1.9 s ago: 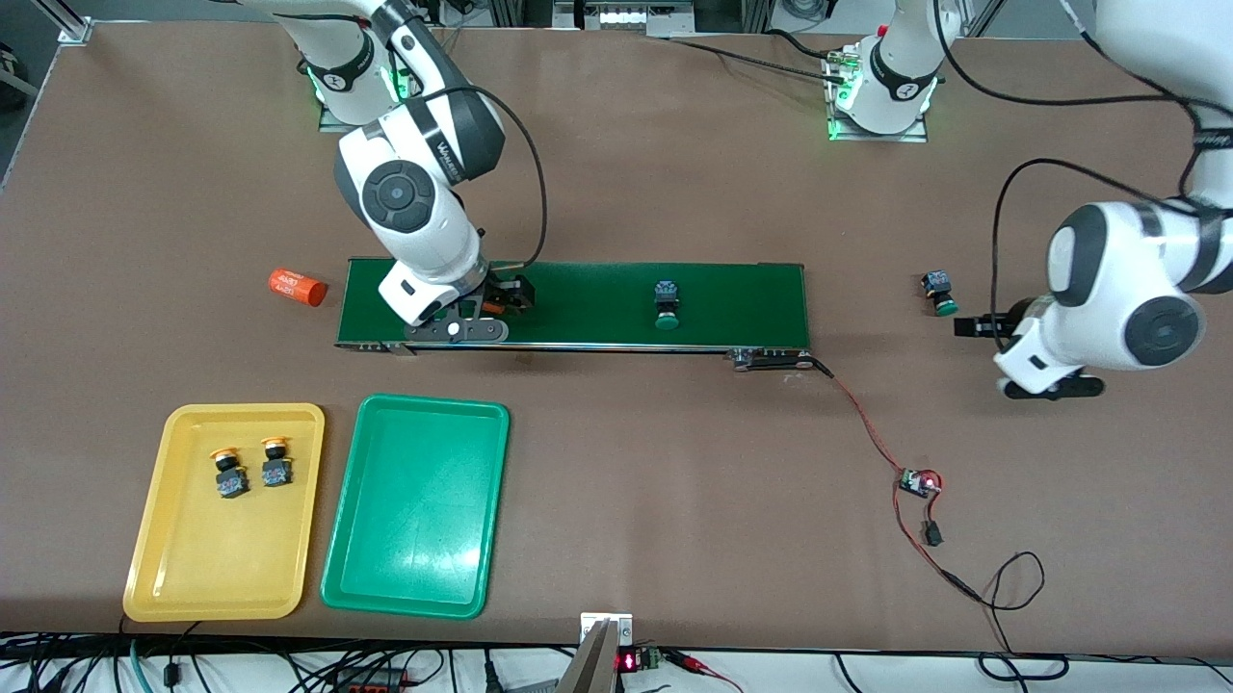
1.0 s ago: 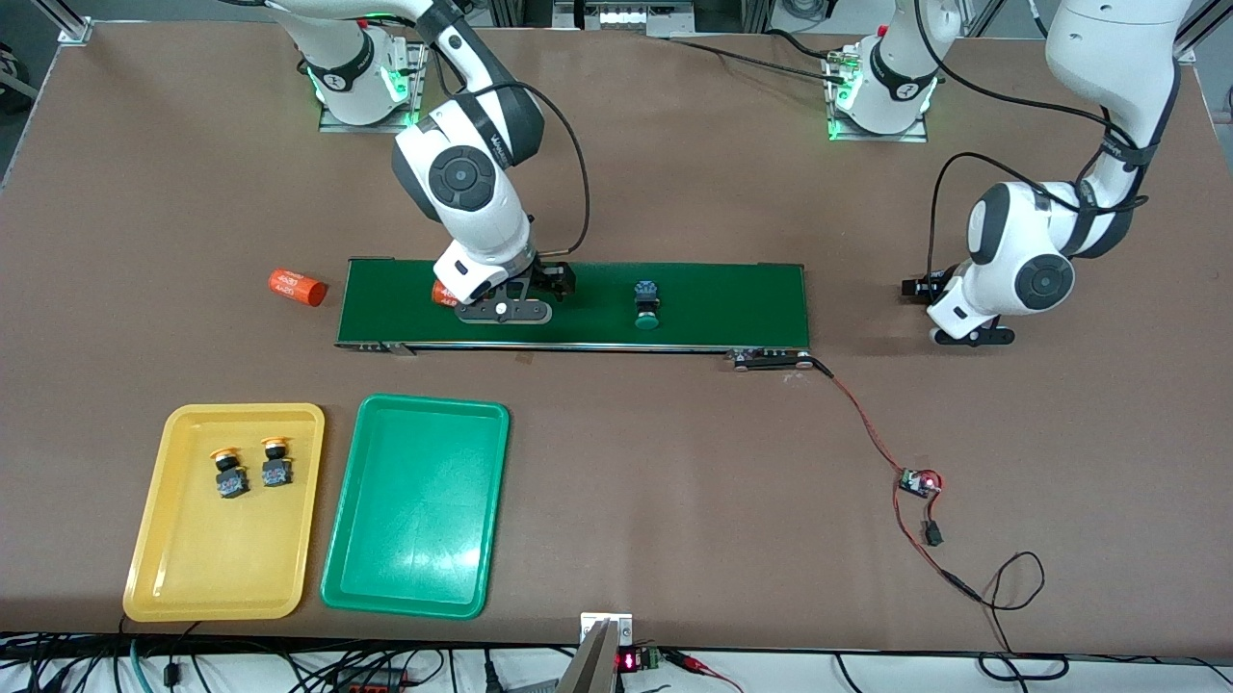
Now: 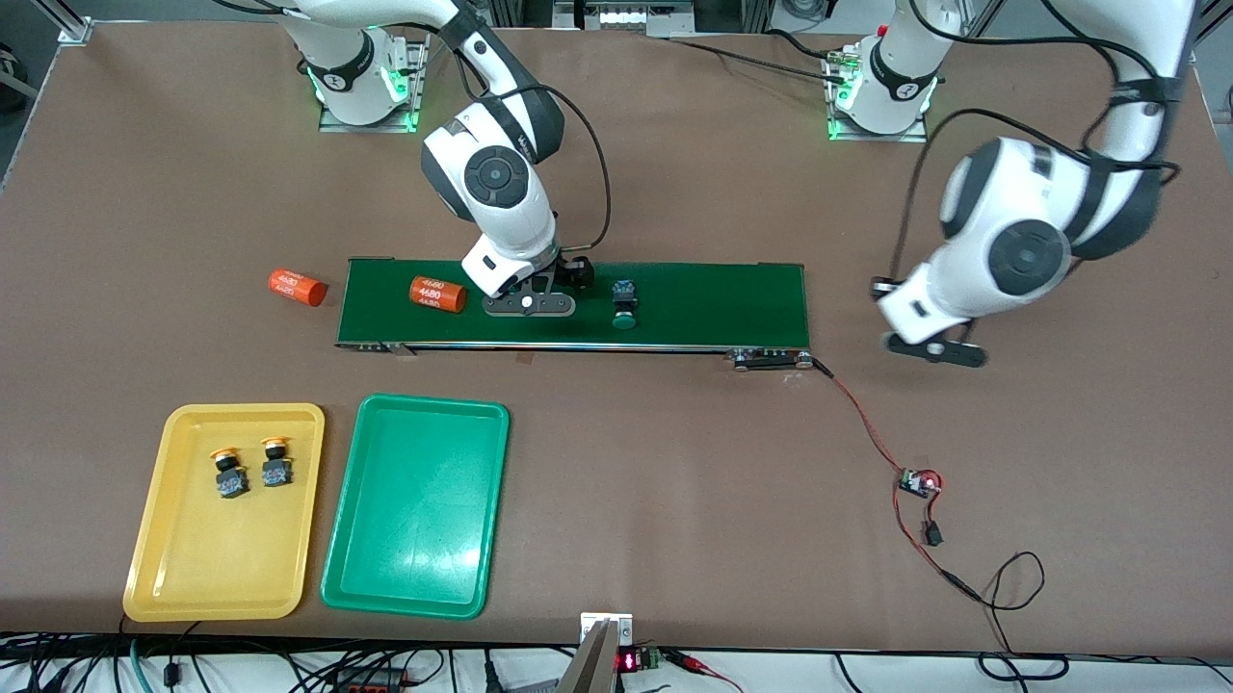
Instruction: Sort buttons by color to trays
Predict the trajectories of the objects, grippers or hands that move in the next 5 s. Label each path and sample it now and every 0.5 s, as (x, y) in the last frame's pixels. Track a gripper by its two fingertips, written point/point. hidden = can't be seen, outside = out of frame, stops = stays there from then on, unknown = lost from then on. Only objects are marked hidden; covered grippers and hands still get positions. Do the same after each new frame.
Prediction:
green push button: (624, 304) (613, 304) (601, 304) (590, 305) (579, 306) (568, 306) (558, 306) (550, 306) (505, 359) (456, 418) (407, 476)
green push button: hidden hidden hidden hidden (744, 310) (733, 310) (723, 310) (712, 310) (701, 310) (691, 310) (680, 310)
orange cylinder: (437, 295) (426, 293) (415, 293) (404, 293) (394, 292) (383, 291) (372, 291) (363, 291) hidden hidden hidden
robot's left gripper: (891, 301)/(917, 305) (768, 301)/(792, 305) (750, 297)/(778, 301) (748, 302)/(803, 308) (839, 311)/(902, 316) (931, 301)/(1001, 310) (968, 292)/(1041, 298) (993, 251)/(1073, 256) (1018, 235)/(1098, 242) (1017, 243)/(1094, 250) (1020, 267)/(1098, 274)
robot's right gripper: (523, 290)/(576, 291) (524, 295)/(577, 296) (527, 299)/(580, 300) (534, 293)/(586, 293) (534, 291)/(586, 290) (532, 289)/(584, 288) (532, 290)/(580, 290) (542, 296)/(563, 296) (507, 329)/(530, 330) (416, 407)/(442, 407) (395, 465)/(420, 460)

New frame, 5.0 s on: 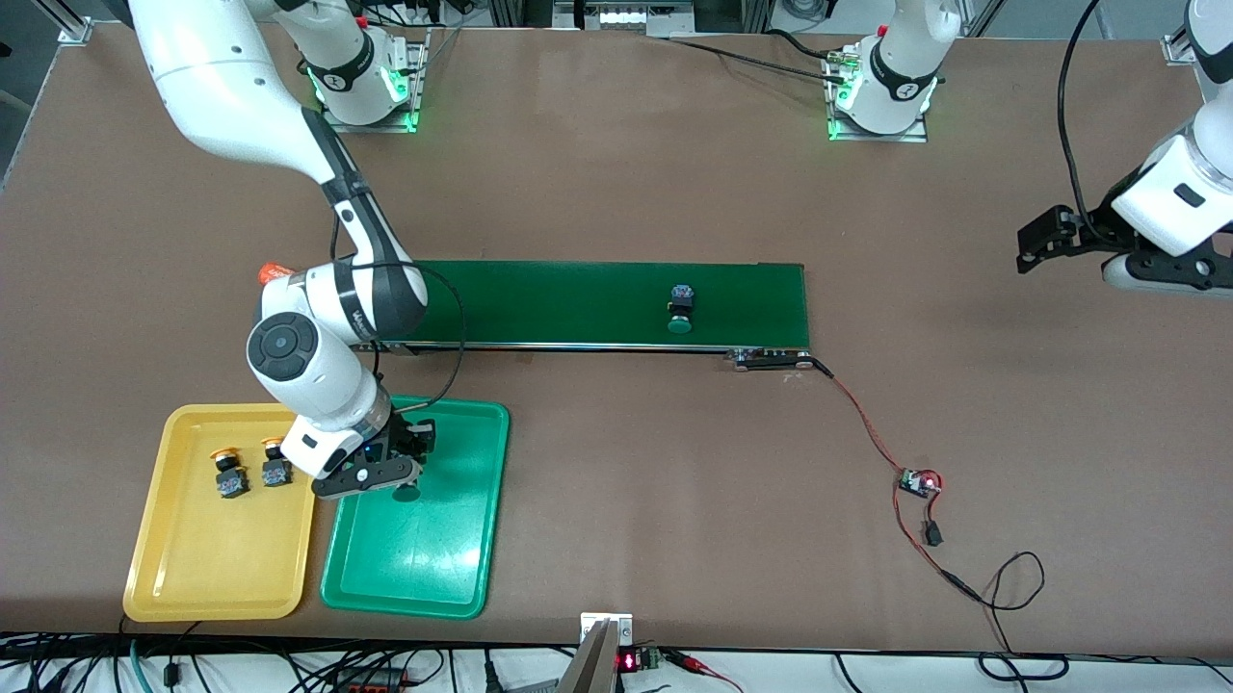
green push button: (407, 477) (421, 490) (439, 485) stops
green push button: (680, 310) (668, 310) (657, 308) (645, 308) (633, 308) (621, 308) (609, 308) (597, 308) (586, 308) (573, 308) (561, 308)
robot's right gripper: (395, 465)/(420, 460) (404, 480)/(433, 473) (401, 482)/(448, 470) (382, 452)/(439, 439) (396, 384)/(454, 374) (439, 313)/(495, 310) (457, 298)/(511, 298) (485, 280)/(538, 281) (496, 278)/(548, 281) (501, 285)/(553, 289) (507, 287)/(559, 290)

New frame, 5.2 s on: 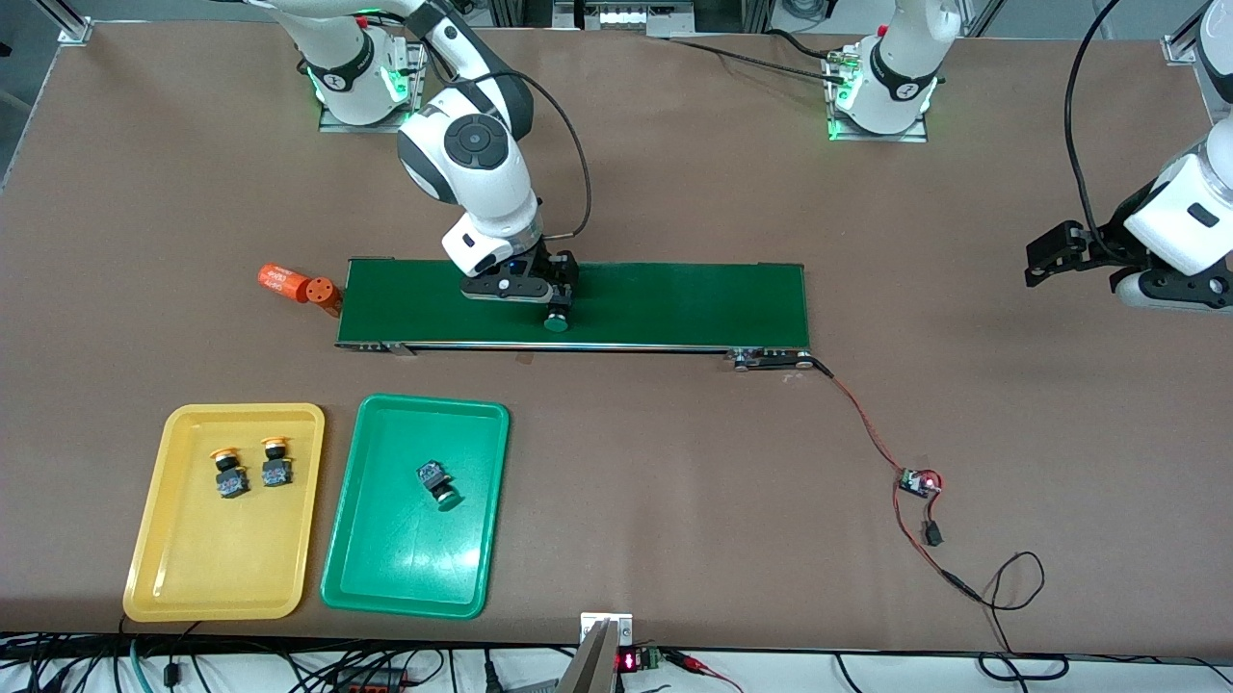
green push button: (557, 308) (546, 308) (534, 312) (515, 336) (495, 360) (487, 394) (479, 428) (472, 454) stops
robot's right gripper: (508, 289)/(561, 292) (514, 298)/(566, 300) (511, 309)/(552, 310) (515, 323)/(538, 324) (481, 370)/(506, 369) (455, 433)/(479, 430) (449, 458)/(472, 455) (439, 464)/(484, 458) (395, 449)/(453, 446) (276, 378)/(341, 378) (155, 317)/(225, 322)

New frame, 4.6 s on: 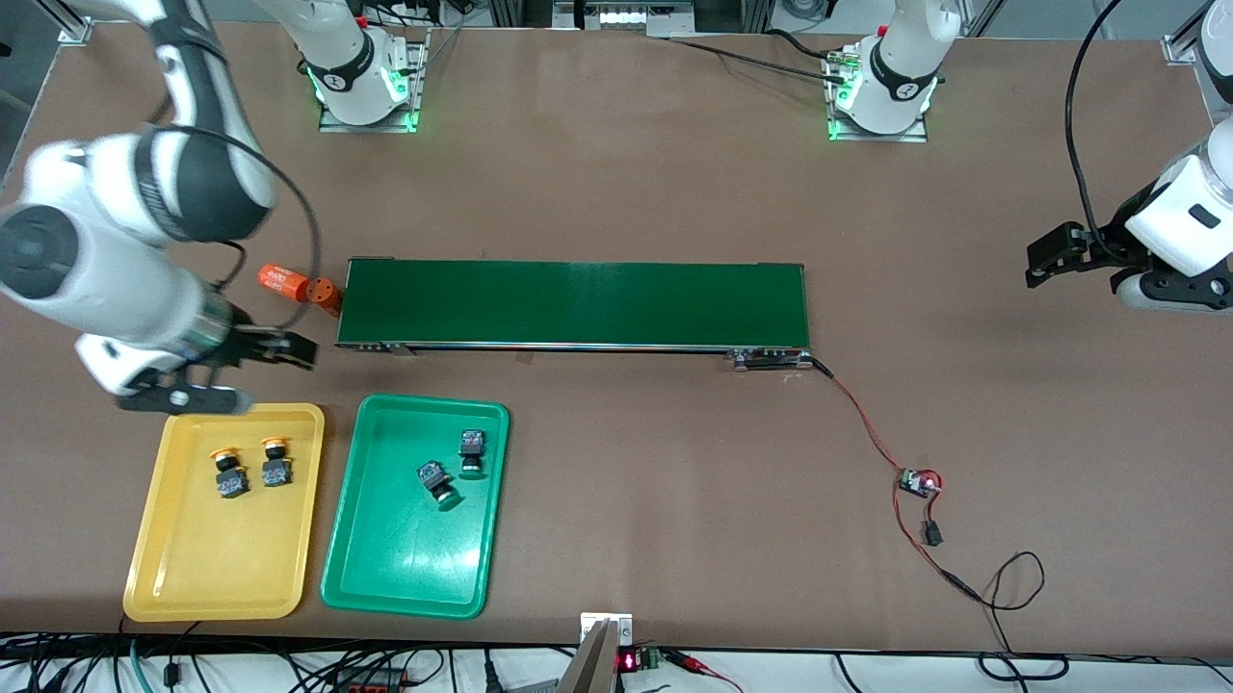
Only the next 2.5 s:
robot's right gripper: (241, 362)/(307, 365) (131, 300)/(204, 306) (111, 273)/(183, 278) (113, 265)/(185, 269) stops

